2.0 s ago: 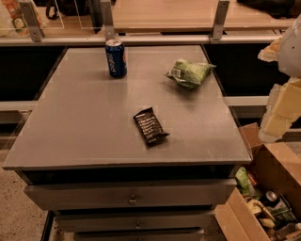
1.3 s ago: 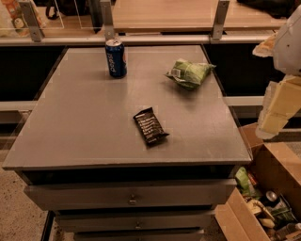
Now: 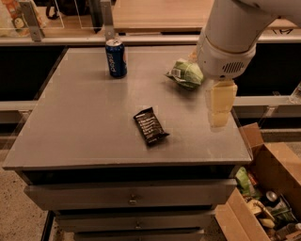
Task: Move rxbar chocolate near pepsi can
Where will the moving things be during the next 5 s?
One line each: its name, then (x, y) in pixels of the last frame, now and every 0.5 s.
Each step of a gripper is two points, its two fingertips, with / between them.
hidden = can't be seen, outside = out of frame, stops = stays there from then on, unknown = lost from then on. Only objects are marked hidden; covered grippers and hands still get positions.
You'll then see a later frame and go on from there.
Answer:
black chocolate rxbar: (150, 126) (150, 126) (150, 126) (150, 126) (150, 126) (150, 127) (153, 130) (153, 129) (152, 129) (151, 120) (147, 104)
robot gripper: (217, 129)/(190, 59) (210, 131)/(181, 65) (197, 134)/(165, 74) (183, 138)/(150, 84) (176, 143)/(142, 95) (169, 147)/(140, 104) (163, 147)/(141, 112) (160, 144)/(142, 117) (159, 142)/(143, 118) (157, 133)/(143, 109) (151, 117)/(140, 94)

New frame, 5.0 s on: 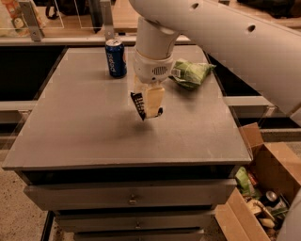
black chocolate rxbar: (147, 104) (144, 103) (141, 97) (139, 89) (137, 86) (136, 84) (135, 83) (133, 82) (131, 82) (131, 81) (131, 79)
robot gripper: (151, 117)/(140, 94) (147, 115)/(137, 93) (142, 109)/(137, 87) (137, 101)/(139, 80) (133, 97)/(139, 77) (130, 94)/(139, 75) (129, 93)/(138, 74) (127, 92)/(137, 74) (124, 90)/(135, 73) (123, 89)/(135, 73) (122, 87)/(135, 71)

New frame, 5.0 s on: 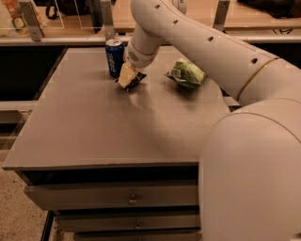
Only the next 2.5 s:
robot gripper: (122, 87)/(135, 71) (122, 85)/(137, 70) (123, 83)/(137, 68) (121, 82)/(140, 66) (112, 85)/(144, 62) (116, 87)/(144, 60)

